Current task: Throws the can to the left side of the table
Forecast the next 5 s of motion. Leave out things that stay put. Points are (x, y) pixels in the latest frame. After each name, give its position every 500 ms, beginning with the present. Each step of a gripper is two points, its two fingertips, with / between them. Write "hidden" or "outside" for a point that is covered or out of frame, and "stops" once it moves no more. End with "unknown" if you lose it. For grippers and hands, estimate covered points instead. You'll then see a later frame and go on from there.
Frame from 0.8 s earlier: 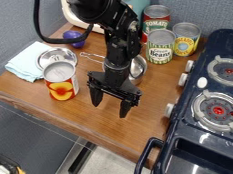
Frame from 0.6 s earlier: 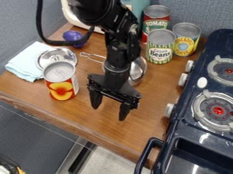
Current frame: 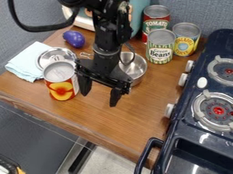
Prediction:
orange sliced peaches can: (61, 81) (61, 81) (59, 81) (58, 81) (58, 80) (55, 80) (51, 80) (47, 79) stops
black robot gripper: (84, 96)/(112, 106) (80, 84)/(107, 93) (76, 78)/(102, 84) (75, 75)/(101, 81) (77, 74)/(104, 80) (73, 74)/(100, 80) (65, 75)/(92, 81) (58, 75)/(85, 81) (55, 73)/(82, 78) (52, 73)/(79, 77) (49, 76)/(75, 80)

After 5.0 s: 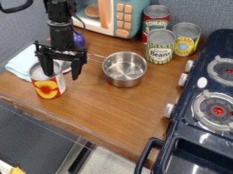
orange sliced peaches can: (47, 79) (56, 90) (59, 96) (61, 92) (62, 89) (66, 83) (68, 78) (54, 77) (45, 77) (42, 76) (42, 76)
black robot gripper: (49, 76)/(75, 80) (64, 95)/(91, 102) (68, 106)/(96, 116) (81, 101)/(107, 112) (93, 95)/(118, 107) (96, 92)/(121, 104) (88, 90)/(113, 101) (70, 84)/(95, 92) (58, 78)/(84, 85) (61, 78)/(87, 86) (79, 86)/(104, 97)

